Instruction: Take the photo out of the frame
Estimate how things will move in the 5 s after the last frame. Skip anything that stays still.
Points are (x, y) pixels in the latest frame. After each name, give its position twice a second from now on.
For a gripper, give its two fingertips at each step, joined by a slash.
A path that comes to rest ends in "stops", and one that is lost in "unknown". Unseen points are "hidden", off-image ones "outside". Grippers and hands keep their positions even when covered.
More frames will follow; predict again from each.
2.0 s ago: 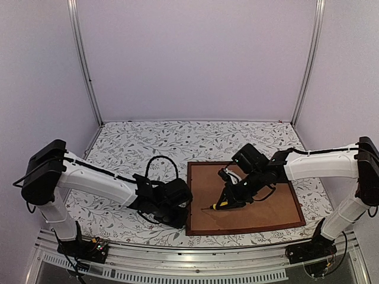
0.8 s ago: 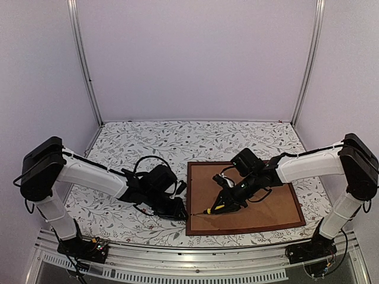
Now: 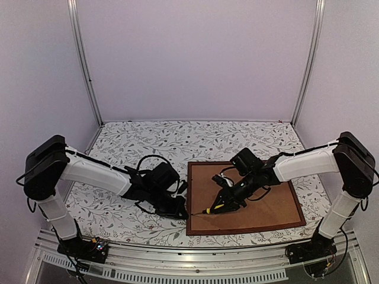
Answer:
wooden picture frame: (242, 192) (242, 192) (242, 192) (242, 192) (245, 190) (249, 186) stops
yellow-handled screwdriver: (212, 209) (211, 208) (210, 209) (210, 210) (211, 214) (212, 219) (209, 205) (202, 182) (198, 176) (196, 179) (196, 180)
robot's left gripper: (186, 217)/(187, 217) (187, 218)/(187, 218) (187, 219)/(187, 219) (187, 219)/(187, 219) (187, 219)/(187, 219) (195, 211)/(195, 211) (189, 212)/(191, 212) (173, 179)/(179, 176) (173, 163)/(174, 159) (178, 163)/(178, 159) (178, 162)/(178, 160)
robot's right gripper: (211, 212)/(214, 213) (210, 211)/(212, 212) (208, 210)/(211, 212) (207, 211)/(210, 213) (206, 228)/(209, 230) (207, 228)/(210, 230) (204, 212)/(208, 213) (193, 189)/(196, 190) (189, 184)/(191, 184) (186, 188)/(188, 188) (186, 189)/(188, 189)

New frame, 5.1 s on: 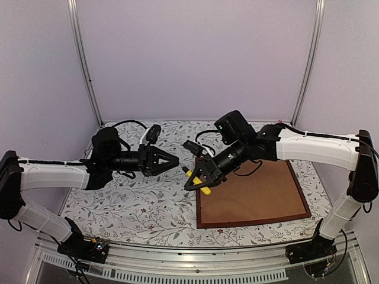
yellow-handled screwdriver: (196, 180) (197, 183) (197, 179) (191, 166) (189, 157) (188, 148) (187, 141) (198, 145) (209, 149) (220, 153) (228, 181)
robot's left gripper: (178, 163)/(178, 160) (179, 163)/(178, 161) (177, 159)/(177, 159) (168, 152)/(168, 152) (162, 138)/(162, 138) (161, 136)/(161, 136) (160, 136)/(160, 135) (160, 135)/(160, 135) (162, 141)/(161, 136) (163, 153)/(168, 145) (179, 186)/(187, 182)
robot's right gripper: (186, 189)/(188, 190) (187, 192)/(189, 192) (184, 189)/(190, 190) (185, 160)/(197, 165) (187, 141)/(193, 150) (185, 139)/(188, 147) (185, 141)/(187, 146) (186, 141)/(187, 144) (187, 144)/(189, 147) (219, 150)/(221, 152) (231, 188)/(233, 189)

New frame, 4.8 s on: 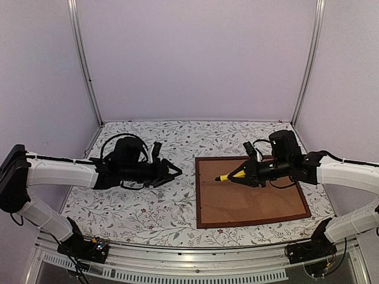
yellow-handled screwdriver: (227, 177) (228, 190) (228, 200) (226, 200) (225, 200) (224, 199) (222, 198) (217, 198) (213, 198) hidden hidden
robot's left gripper: (175, 177)/(182, 173) (189, 201)/(195, 199) (192, 209)/(197, 208) (196, 211)/(198, 210) stops
robot's right gripper: (229, 177)/(231, 179) (231, 195)/(234, 196) (229, 200)/(232, 201) (228, 200)/(230, 202) (225, 200)/(228, 202) (224, 200)/(226, 202) (222, 199)/(225, 200) (217, 198)/(221, 199) (211, 199)/(215, 200) (203, 202)/(208, 201) (196, 208)/(202, 207)

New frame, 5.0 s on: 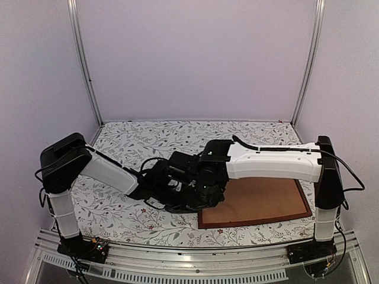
wooden picture frame: (250, 186) (250, 186) (250, 186) (250, 186) (250, 186) (250, 186) (250, 186) (250, 186) (250, 186) (251, 187) (254, 194)
yellow-handled screwdriver: hidden hidden hidden (211, 193) (226, 178) (230, 171) (229, 167) (229, 166) (229, 166) (233, 166) (238, 172)
robot's left gripper: (198, 211)/(198, 211) (198, 211)/(198, 211) (198, 211)/(198, 211) (192, 211)/(192, 211) (189, 196)/(190, 196) (193, 175)/(197, 174) (188, 169)/(192, 168) (181, 165)/(186, 163) (190, 164)/(198, 162) (195, 168)/(201, 168) (198, 174)/(203, 174)
robot's right gripper: (196, 208)/(202, 207) (195, 219)/(201, 218) (202, 212)/(207, 212) (207, 199)/(212, 199) (230, 181)/(233, 182) (233, 170)/(235, 171) (230, 170)/(232, 171) (226, 171)/(228, 172) (226, 171)/(228, 172) (234, 165)/(236, 166) (239, 175)/(241, 176)

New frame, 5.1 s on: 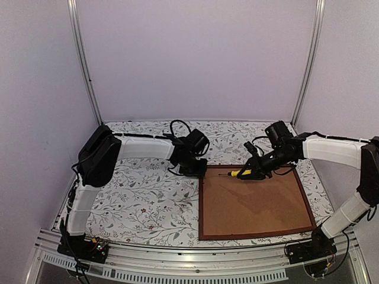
yellow-handled screwdriver: (238, 173) (235, 179) (231, 182) (227, 184) (225, 185) (224, 185) (223, 186) stops
robot's left gripper: (199, 175)/(203, 176) (196, 182)/(201, 182) (195, 180)/(202, 180) (191, 184)/(197, 184) (194, 187)/(198, 187) (195, 189)/(198, 189) stops
robot's right gripper: (238, 177)/(241, 178) (235, 183)/(237, 184) (232, 185)/(235, 187) (228, 189)/(230, 191) (224, 189)/(226, 190) (223, 188)/(225, 190) (224, 189)/(226, 191) (223, 188)/(225, 190) (223, 188)/(225, 190) (222, 190)/(224, 191) (222, 192)/(224, 193)

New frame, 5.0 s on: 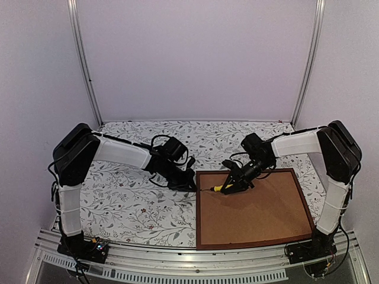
yellow-handled screwdriver: (221, 188) (221, 183) (222, 176) (219, 166) (216, 156) (216, 158) (216, 158) (215, 158) (212, 147) (216, 142) (218, 141)
robot's left gripper: (196, 190)/(196, 190) (195, 189)/(196, 189) (183, 167)/(188, 165) (186, 161)/(188, 156) (189, 159)/(189, 154) (192, 160)/(192, 156) (193, 158)/(193, 156) (193, 158)/(193, 157) (189, 149)/(189, 149) (193, 144)/(193, 144) (194, 142)/(194, 142)
robot's right gripper: (222, 192)/(224, 193) (222, 190)/(224, 192) (223, 181)/(226, 182) (219, 166)/(220, 167) (217, 161)/(218, 163) (218, 163)/(219, 165) (218, 163)/(219, 165) (216, 157)/(222, 165) (217, 139)/(224, 150) (220, 133)/(222, 143) (220, 137)/(221, 142)

